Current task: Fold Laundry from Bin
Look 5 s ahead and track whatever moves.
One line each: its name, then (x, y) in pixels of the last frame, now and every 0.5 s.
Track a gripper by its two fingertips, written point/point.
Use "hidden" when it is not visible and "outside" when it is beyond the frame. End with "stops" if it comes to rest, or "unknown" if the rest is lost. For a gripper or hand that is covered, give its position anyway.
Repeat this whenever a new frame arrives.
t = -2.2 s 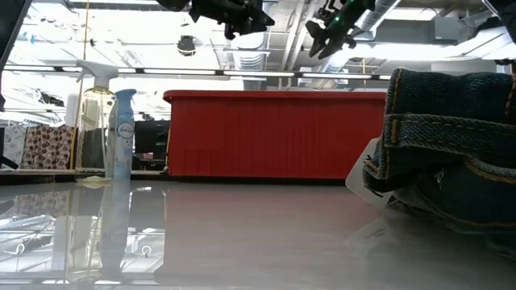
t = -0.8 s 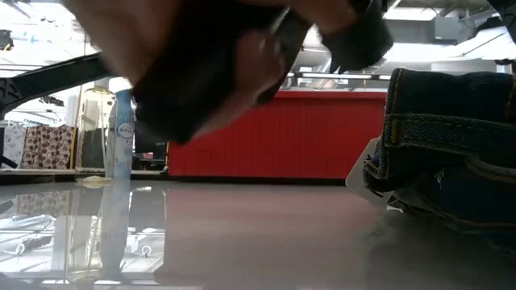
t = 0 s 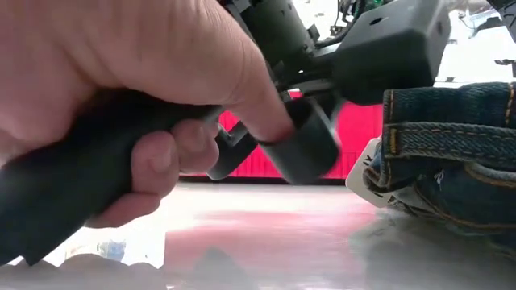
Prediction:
white leaf-print shirt: hidden hidden hidden (247, 26) (228, 15) hidden (229, 6) hidden (309, 50) (244, 123) (210, 162)
robot's left gripper: (276, 157)/(283, 158) (275, 137)/(275, 137) (261, 33)/(261, 33) outside outside outside outside outside outside (227, 54)/(227, 54) (190, 106)/(190, 106)
robot's right gripper: (329, 70)/(337, 71) (326, 60)/(334, 61) (323, 46)/(330, 48) (304, 11)/(310, 14) outside outside outside outside outside outside outside

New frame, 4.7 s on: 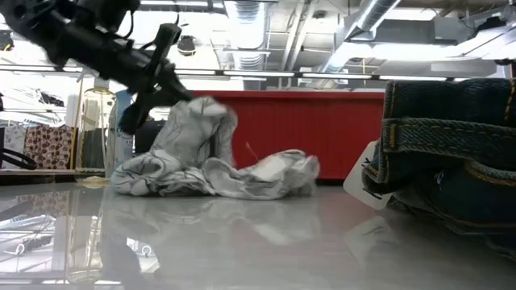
white leaf-print shirt: (211, 160) (210, 163) (208, 166) (206, 169) (206, 169) (206, 169) (228, 158) (247, 139) (244, 137) (248, 128) (255, 115)
robot's left gripper: (200, 102)/(200, 101) (192, 100)/(192, 100) (193, 99)/(193, 98) (189, 109)/(196, 90) (186, 114)/(195, 92) (186, 115)/(194, 94) (202, 67)/(204, 41) (216, 43)/(221, 22) (227, 61)/(233, 45) outside outside
robot's right gripper: outside outside outside/(361, 0) (324, 97)/(318, 99) (290, 153)/(276, 143) (279, 182)/(271, 171) (269, 98)/(269, 98) (266, 17)/(266, 17) (268, 11)/(269, 11) outside outside

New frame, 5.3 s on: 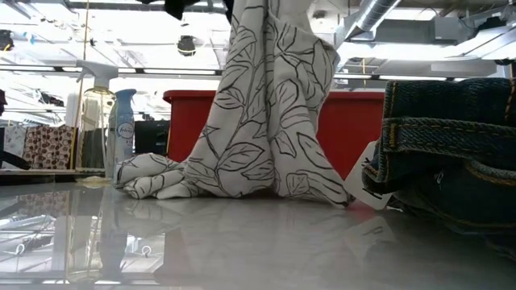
white leaf-print shirt: (258, 113) (247, 110) (237, 107) (219, 105) (183, 107) (176, 108) (174, 106) (189, 96) (220, 83) (237, 97) (220, 130)
robot's right gripper: outside outside outside outside (233, 1)/(228, 16) outside/(198, 3) (191, 3)/(190, 4) outside outside outside outside

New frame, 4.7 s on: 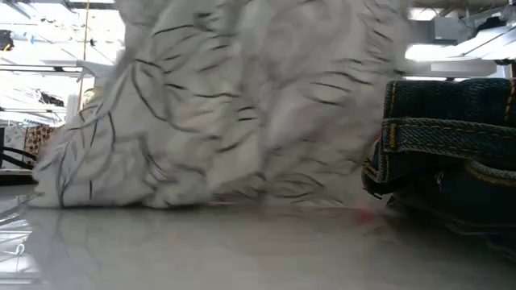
white leaf-print shirt: (238, 109) (205, 141) (168, 165) (168, 177) (164, 182) (164, 182) (164, 182) (164, 184) (164, 186) (197, 176) (251, 150)
robot's left gripper: outside (148, 49)/(148, 49) (100, 102)/(102, 101) (87, 102)/(93, 100) (134, 140)/(134, 137) (123, 164)/(115, 168) (113, 194)/(110, 196) (129, 189)/(130, 189) (133, 189)/(133, 189) (136, 190)/(136, 189) (138, 171)/(138, 171)
robot's right gripper: outside (284, 24)/(284, 25) (256, 98)/(256, 98) (254, 98)/(254, 98) (285, 4)/(280, 19) outside outside outside (112, 154)/(112, 149) (143, 217)/(143, 216) (294, 78)/(293, 78)

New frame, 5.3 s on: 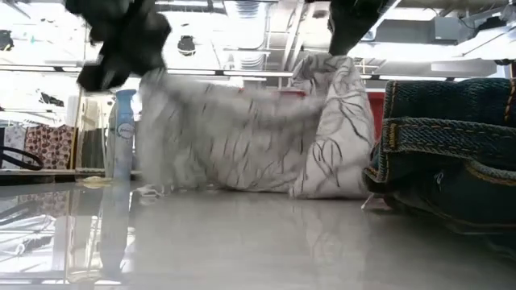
white leaf-print shirt: (258, 137) (254, 114) (246, 101) (219, 125) (207, 141) (196, 171) (192, 189) (193, 192) (193, 192) (189, 185) (197, 179)
robot's left gripper: (175, 86)/(175, 86) (183, 20)/(183, 20) (133, 26)/(133, 26) outside outside outside (29, 74)/outside (162, 122)/(161, 113) (162, 163)/(162, 157) (168, 197)/(173, 196) (146, 187)/(158, 190)
robot's right gripper: (324, 68)/(324, 69) (329, 34)/(329, 34) (348, 12)/(348, 12) (395, 89)/(389, 91) (413, 66)/(388, 79) (329, 78)/(329, 85) (321, 150)/(317, 148) (315, 159)/(312, 160) (323, 192)/(319, 190) (333, 183)/(332, 182) (322, 161)/(322, 160)

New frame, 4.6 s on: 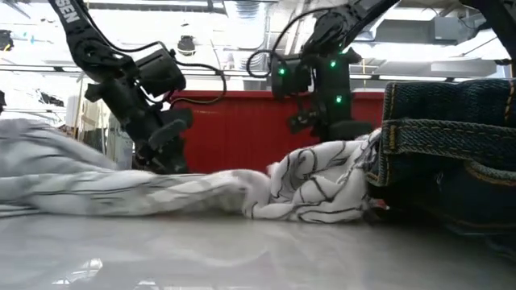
white leaf-print shirt: (187, 182) (201, 177) (225, 173) (226, 178) (221, 181) (221, 181) (220, 181) (216, 182) stops
robot's left gripper: (169, 196)/(176, 195) (145, 184)/(157, 186) (153, 153)/(164, 152) (168, 156)/(180, 150) (173, 166)/(186, 157) (180, 182)/(193, 172) (154, 194)/(170, 190) (124, 202)/(137, 199) (167, 123)/(167, 122) (188, 164)/(188, 164) (135, 182)/(135, 182)
robot's right gripper: (336, 178)/(336, 178) (321, 148)/(321, 148) (334, 97)/(334, 98) (334, 116)/(333, 117) (322, 112)/(320, 113) (296, 123)/(297, 121) (309, 82)/(308, 85) (335, 105)/(333, 109) (342, 124)/(339, 128) (341, 124)/(339, 128) (337, 123)/(337, 128)

